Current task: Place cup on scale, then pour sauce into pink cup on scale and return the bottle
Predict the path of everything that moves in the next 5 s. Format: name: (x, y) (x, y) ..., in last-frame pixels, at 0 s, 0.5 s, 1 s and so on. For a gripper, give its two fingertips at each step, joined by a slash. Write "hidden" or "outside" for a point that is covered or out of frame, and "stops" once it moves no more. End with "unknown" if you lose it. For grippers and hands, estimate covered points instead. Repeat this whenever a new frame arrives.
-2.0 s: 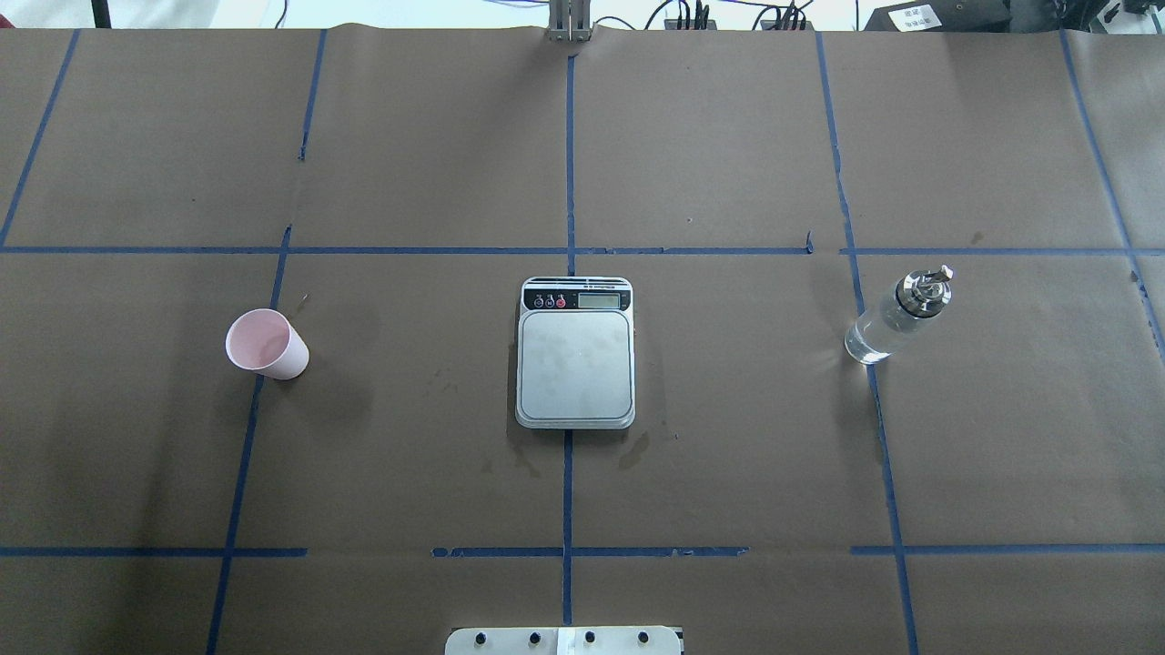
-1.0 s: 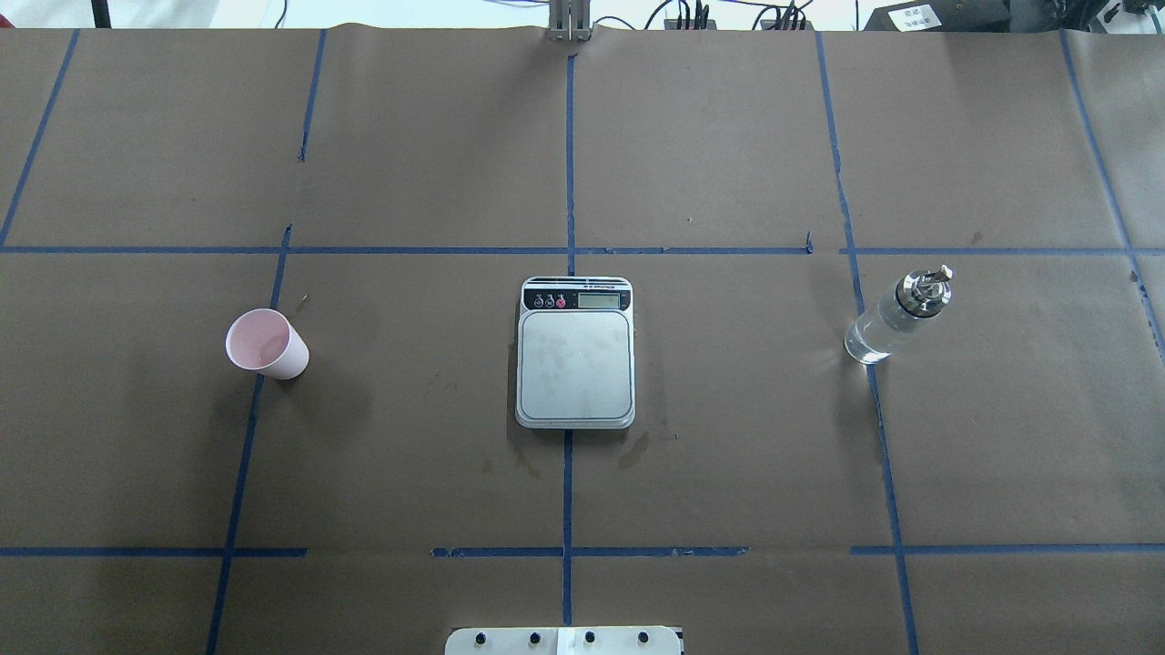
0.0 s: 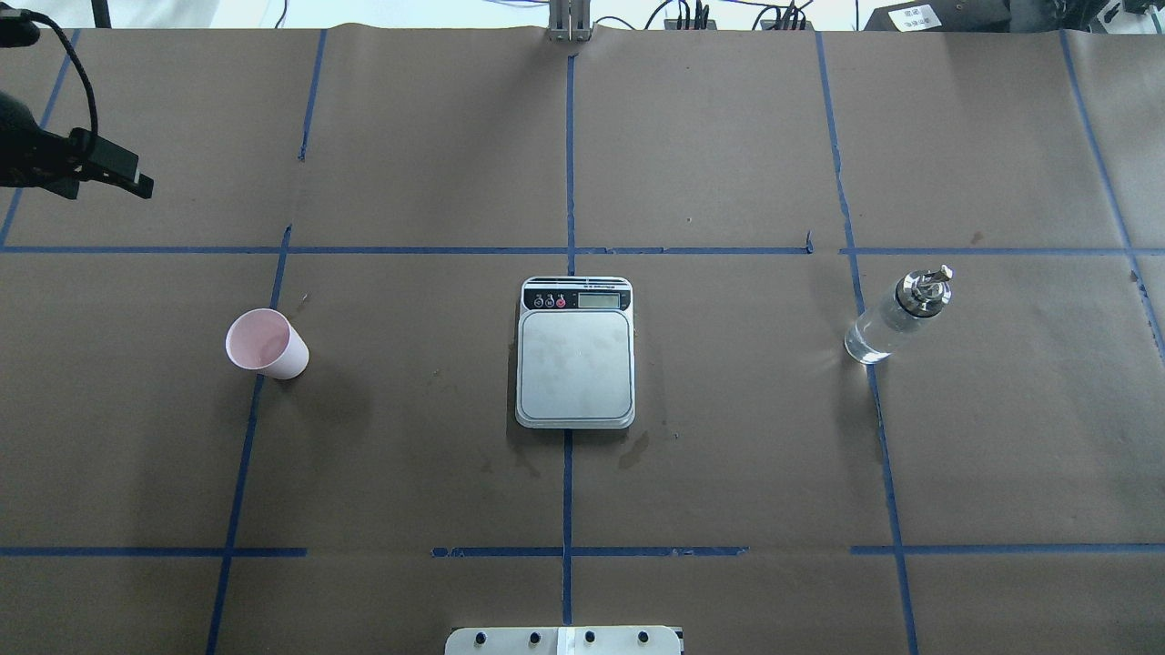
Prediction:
pink cup: (268, 344) (268, 344) (268, 344) (268, 344) (268, 344) (269, 337) (280, 295) (435, 283) (557, 319) (583, 342) (578, 349)
robot's left gripper: (78, 195)/(148, 195) (138, 289)/(209, 274) (189, 344)/(258, 325) (194, 355)/(262, 337) (204, 361)/(268, 344) (239, 355)/(246, 353) (246, 306)/(249, 305) (391, 292)/(393, 290) (543, 343)/(545, 341) (559, 359)/(561, 357) (555, 365)/(557, 364)

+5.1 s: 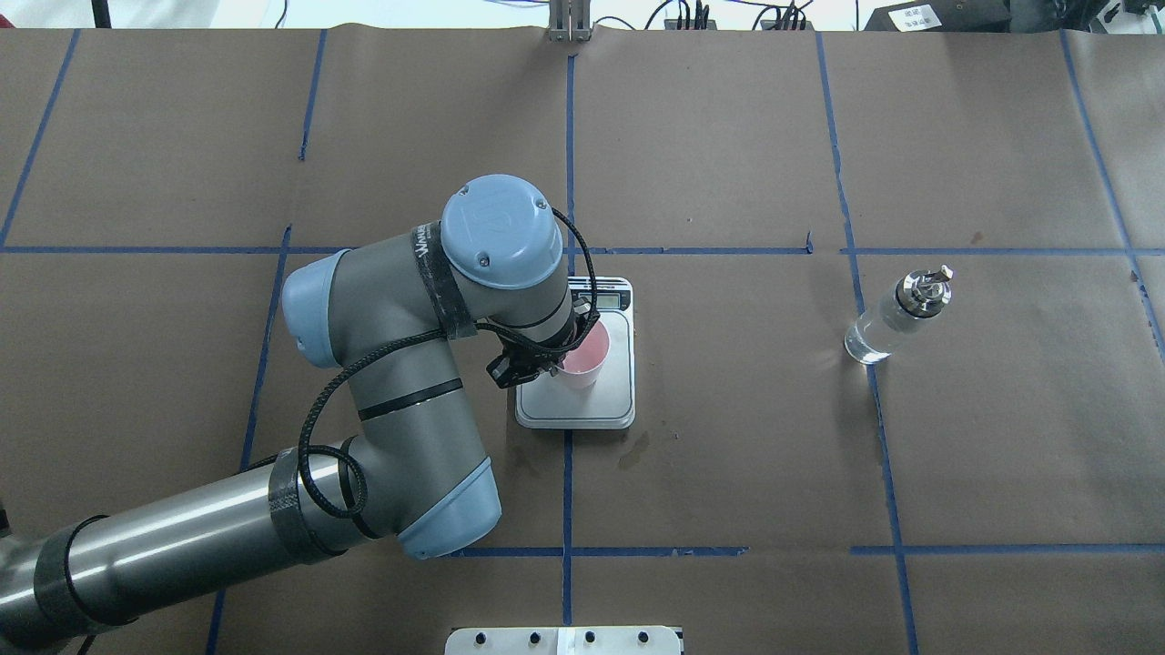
robot's left gripper: (552, 366)/(554, 365) (532, 377)/(565, 356) (525, 377)/(593, 336) (498, 343)/(570, 299) (431, 277)/(505, 235) (368, 257)/(447, 220) (275, 245)/(356, 220) (150, 237)/(233, 231) (105, 235)/(188, 237) (95, 227)/(178, 231) (69, 210)/(153, 218)
robot's right gripper: outside outside outside outside (1104, 300)/outside (1021, 345)/(1107, 350) (950, 359)/(1032, 359) (910, 354)/(984, 351) (875, 345)/(947, 342) (858, 335)/(929, 331) (857, 334)/(927, 329)

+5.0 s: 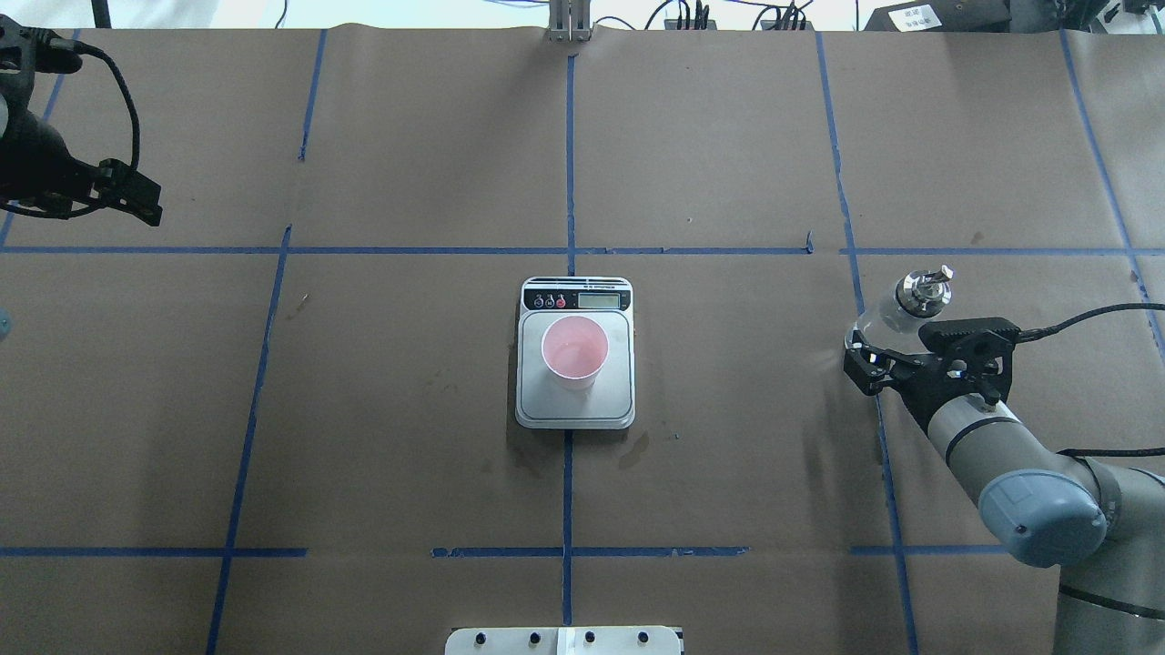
clear bottle with metal spout: (896, 318) (896, 318) (896, 318) (896, 318) (894, 311) (879, 282) (860, 244) (840, 206) (791, 159) (756, 191) (738, 236)
robot's left gripper: (70, 211)/(154, 218) (57, 205)/(141, 214) (46, 205)/(131, 214) (46, 204)/(130, 213) (48, 202)/(133, 210) (49, 200)/(133, 209) (14, 193)/(100, 205) outside outside outside outside
robot's right gripper: (856, 334)/(926, 329) (861, 330)/(932, 323) (860, 323)/(931, 317) (851, 316)/(921, 309) (855, 308)/(924, 301) (862, 284)/(912, 279) (858, 245)/(911, 230) (811, 205)/(865, 183) (772, 164)/(825, 132) (738, 203)/(784, 167) (714, 269)/(750, 233)

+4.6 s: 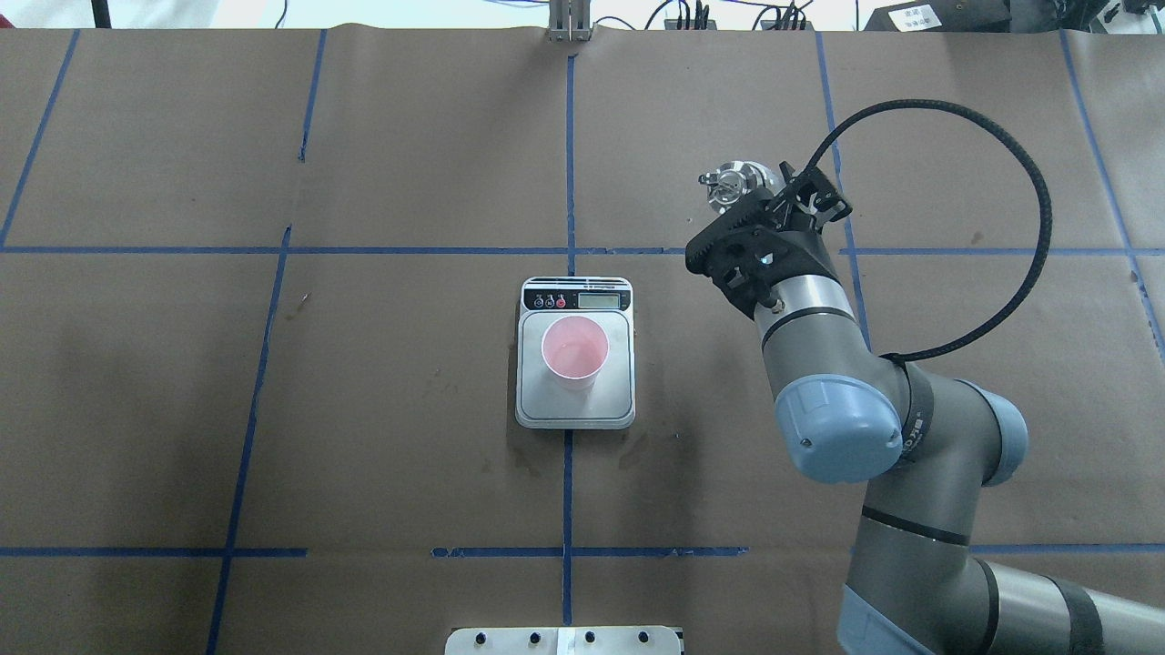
clear bottle with metal spout: (752, 195) (737, 242) (725, 273) (725, 263) (723, 253) (719, 249) (715, 245) (715, 244) (710, 253) (703, 268) (687, 278)
robot's right gripper: (734, 212)/(779, 175) (713, 273)/(748, 238) (709, 275)/(736, 242) (706, 262)/(724, 228) (713, 256)/(720, 221) (710, 250)/(709, 216) (712, 244)/(704, 211) (710, 245)/(702, 211) (704, 255)/(702, 222) (692, 270)/(701, 238) (672, 278)/(694, 245)

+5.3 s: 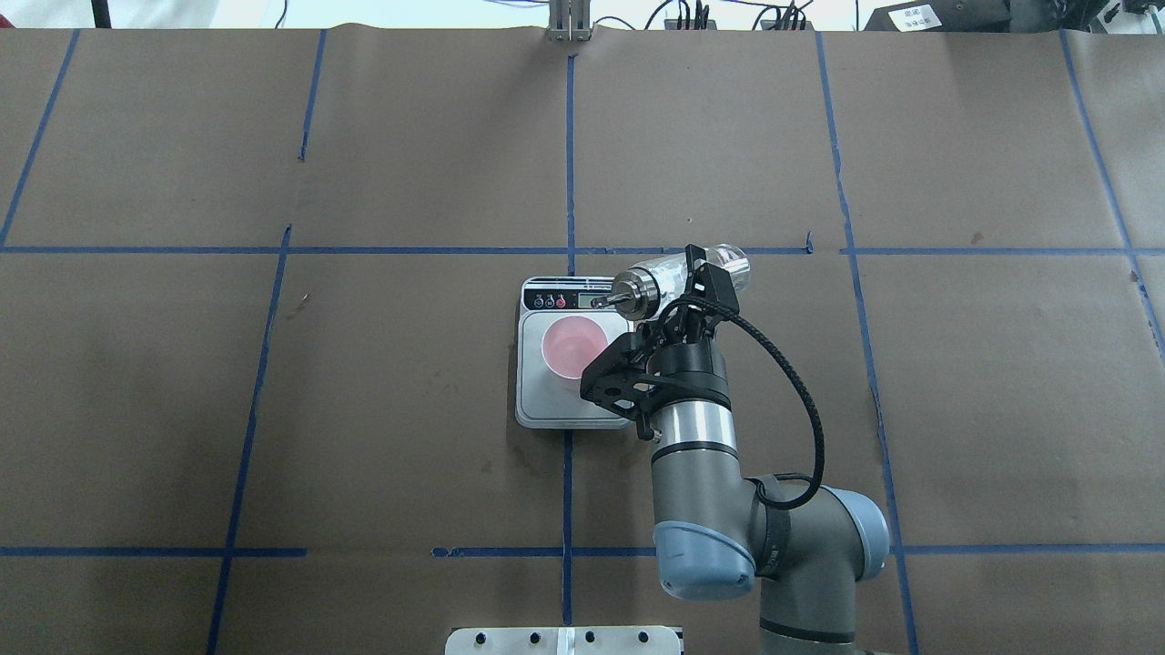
clear bottle with metal spout: (679, 280) (695, 288) (752, 295) (816, 301) (854, 309) (872, 317) (890, 326) (889, 327) stops
robot's right gripper: (660, 280)/(692, 249) (669, 280)/(718, 254) (701, 285)/(757, 271) (783, 280)/(837, 278) (834, 296)/(886, 296) (855, 308)/(907, 309) (856, 313)/(907, 316) (858, 311)/(909, 314) (857, 315)/(907, 318) stops

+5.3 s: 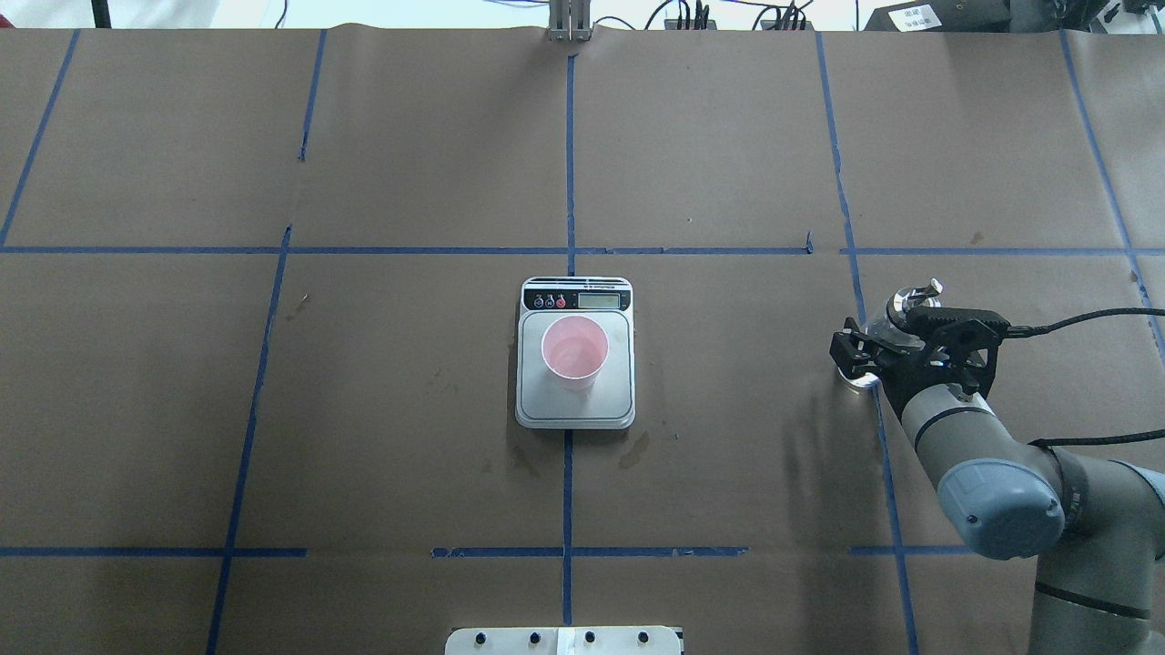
robot's right gripper: (848, 323)/(920, 328) (845, 347)/(916, 351) (851, 395)/(926, 398) (858, 458)/(942, 464) (871, 420)/(972, 423) (945, 305)/(1051, 292) (1110, 199)/outside outside outside outside outside

